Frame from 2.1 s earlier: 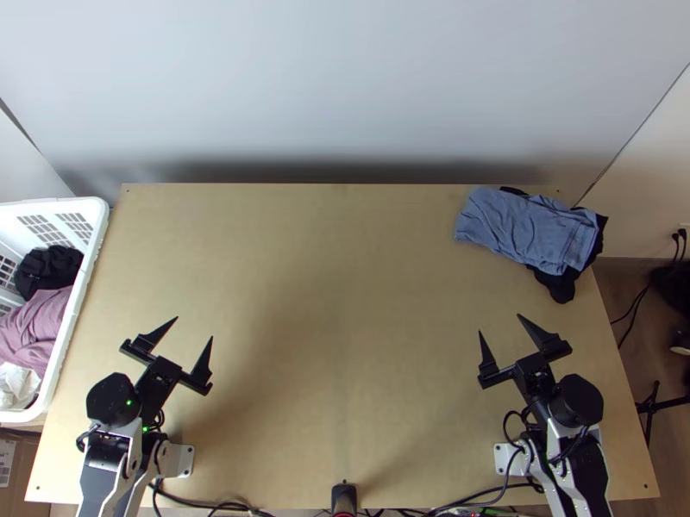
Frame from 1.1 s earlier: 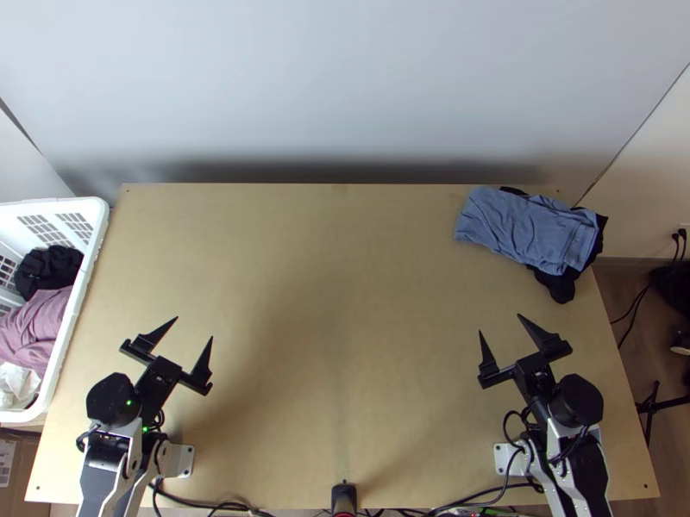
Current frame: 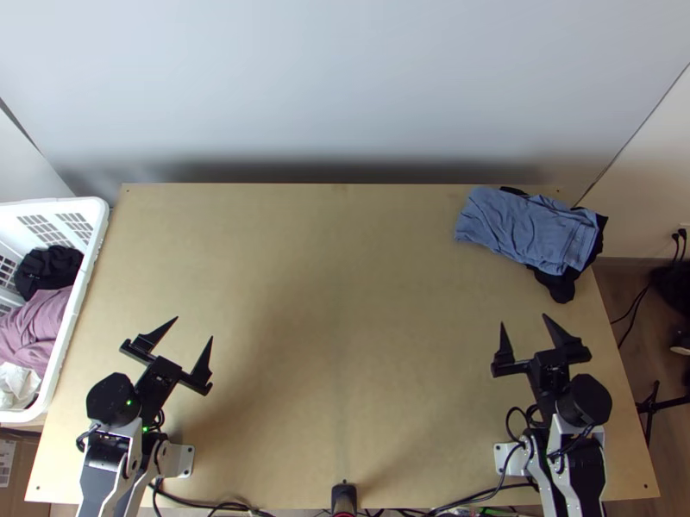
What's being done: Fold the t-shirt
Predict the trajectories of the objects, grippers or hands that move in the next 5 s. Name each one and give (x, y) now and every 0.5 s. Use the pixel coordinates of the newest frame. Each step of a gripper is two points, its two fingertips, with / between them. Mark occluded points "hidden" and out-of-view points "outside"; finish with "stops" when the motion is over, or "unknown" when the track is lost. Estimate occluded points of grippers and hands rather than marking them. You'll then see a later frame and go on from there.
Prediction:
robot's left gripper: (184, 322)/(218, 344) (184, 322)/(218, 344) (192, 323)/(224, 348) (178, 322)/(213, 342) (111, 310)/(158, 311) (47, 283)/(94, 263) outside/(30, 245) outside/(10, 290) outside/(22, 314) (5, 344)/(36, 322) (15, 334)/(35, 321)
robot's right gripper: (498, 323)/(542, 313) (513, 308)/(563, 303) (525, 277)/(577, 278) (532, 294)/(584, 303) (528, 313)/(581, 317) (525, 317)/(578, 313) (530, 309)/(583, 302) (532, 313)/(584, 299) (531, 318)/(582, 303) (532, 324)/(582, 309) (534, 328)/(584, 314)

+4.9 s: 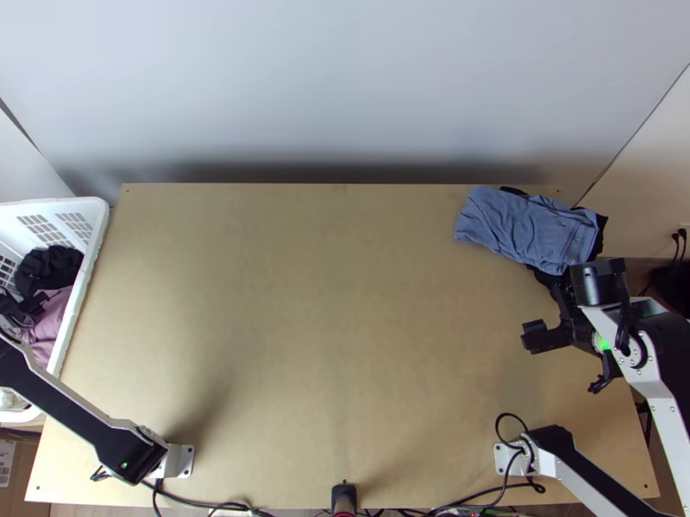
mauve t-shirt: (30, 332) (30, 332) (27, 322) (25, 283) (75, 205) (132, 208) (232, 272) (317, 320) (340, 303) (336, 303) (333, 303)
robot's left gripper: (15, 336)/(37, 322) (23, 328)/(28, 325) (17, 302)/(17, 302) outside outside (64, 60)/(64, 60) (274, 215)/(274, 215) (379, 273)/(379, 273) (437, 213)/(437, 213) (391, 187)/(425, 211) (278, 203)/(320, 230)
robot's right gripper: (533, 328)/(583, 314) (536, 330)/(586, 317) (537, 334)/(587, 321) (539, 332)/(591, 320) (541, 339)/(593, 327) (543, 345)/(595, 334) (546, 342)/(599, 332) (544, 345)/(597, 336) (543, 343)/(595, 335) (539, 338)/(591, 328) (496, 330)/(538, 307)

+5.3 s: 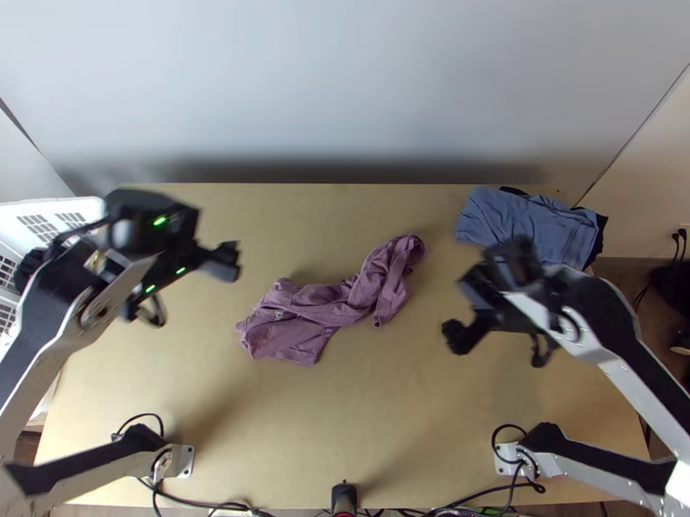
mauve t-shirt: (331, 304) (331, 304) (331, 304) (331, 304) (331, 304) (331, 304) (331, 302) (331, 297) (339, 281) (341, 263) (330, 247)
robot's left gripper: (195, 228)/(240, 246) (143, 271)/(189, 281) (137, 282)/(183, 288) (133, 289)/(178, 293) (136, 287)/(180, 291) (135, 288)/(179, 291) (134, 288)/(178, 291) (136, 291)/(180, 295) (142, 295)/(185, 300) (150, 298)/(192, 304) (152, 301)/(194, 308)
robot's right gripper: (437, 329)/(468, 296) (352, 367)/(369, 323) (296, 383)/(308, 339) (283, 387)/(293, 346) (295, 380)/(305, 341) (308, 361)/(312, 341) (309, 345)/(309, 345) (304, 306)/(305, 305) (326, 239)/(326, 238) (334, 168)/(334, 167) (339, 108)/(340, 107)

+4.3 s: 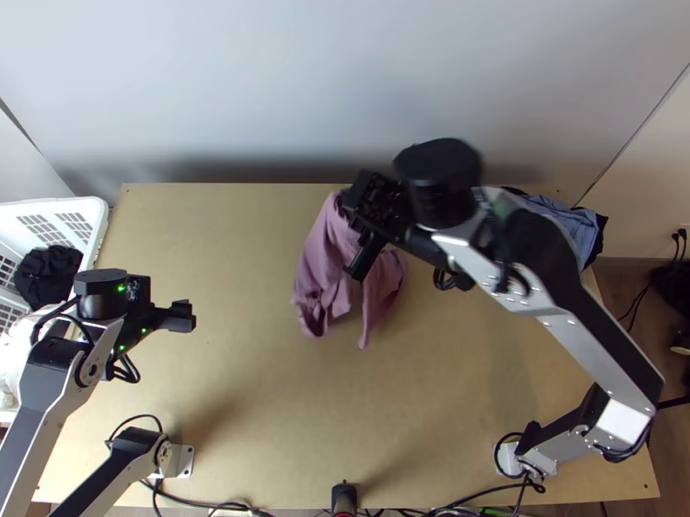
mauve t-shirt: (345, 269) (334, 253) (336, 259) (357, 297) (377, 315) (392, 304) (399, 301) (400, 302) (402, 303) (403, 303) (408, 295)
robot's left gripper: (147, 298)/(190, 304) (151, 299)/(194, 306) (154, 304)/(196, 312) (164, 311)/(204, 320) (224, 316)/(256, 338) (303, 311)/(326, 341) (340, 309)/(361, 342) (354, 330)/(372, 365) (365, 335)/(381, 371) (362, 330)/(374, 359) (367, 326)/(367, 326)
robot's right gripper: (335, 195)/(336, 194) (339, 114)/(340, 113) (341, 187)/(341, 186) (380, 263)/(380, 263) (425, 216)/(426, 215) (467, 204)/(467, 204) (477, 205)/(478, 204) (477, 214)/(478, 214) (476, 217)/(477, 217) (477, 219)/(478, 219) (482, 221)/(483, 221)

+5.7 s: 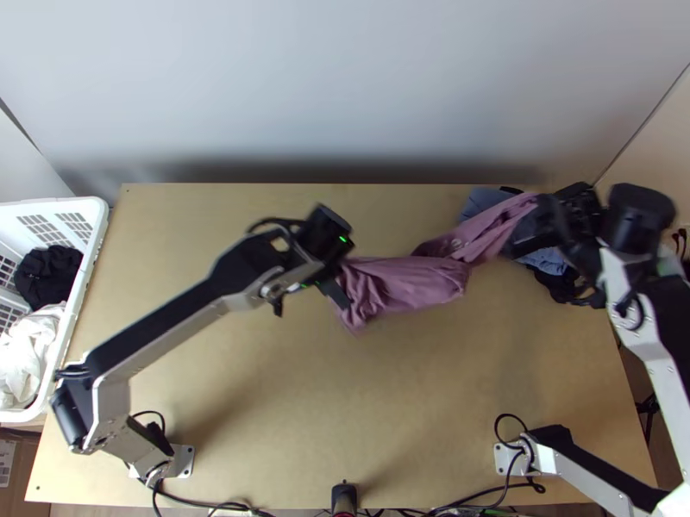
mauve t-shirt: (426, 268) (445, 252) (441, 243) (436, 246) (422, 286) (428, 329) (443, 340) (435, 342) (431, 352) (424, 361) (424, 359)
robot's left gripper: (333, 264)/(333, 264) (285, 218)/(285, 218) (213, 164)/(213, 164) (147, 135)/(147, 135) (160, 211)/(160, 211) (228, 314)/(228, 315) (251, 307)/(280, 341) (280, 275)/(311, 307) (358, 255)/(385, 286) (390, 300)/(411, 333) (390, 324)/(407, 357)
robot's right gripper: (536, 193)/(537, 193) (597, 176)/(598, 176) (659, 170)/(660, 169) outside outside (614, 237)/(615, 237) (568, 237)/(569, 236) (564, 198)/(565, 197) (577, 294)/(578, 293) (562, 319)/(563, 319) (558, 311)/(559, 310)

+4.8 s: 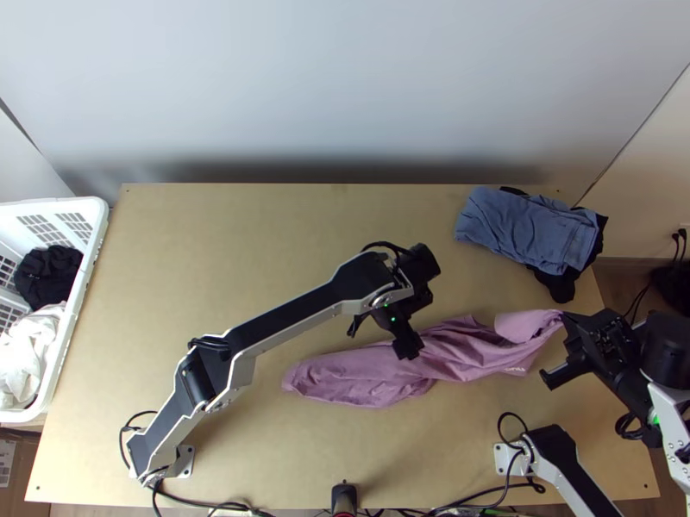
mauve t-shirt: (424, 360) (424, 359) (424, 359) (424, 358) (424, 357) (424, 355) (425, 336) (427, 297) (410, 256) (419, 245) (433, 269)
robot's left gripper: (391, 320)/(410, 353) (391, 326)/(407, 360) (389, 320)/(404, 353) (389, 316)/(405, 348) (388, 310)/(404, 341) (394, 326)/(396, 332) (382, 308)/(382, 308) (348, 257)/(348, 257) (275, 189)/(275, 189) (279, 178)/(279, 178) (290, 255)/(290, 255)
robot's right gripper: (559, 314)/(560, 313) (557, 308)/(557, 308) (555, 308)/(556, 307) (552, 307)/(553, 307) (551, 305)/(552, 305) (550, 300)/(551, 300) (551, 282)/(552, 282) (543, 220)/(543, 220) (545, 165)/(546, 164) (629, 155)/(630, 154) (607, 236)/(608, 236)

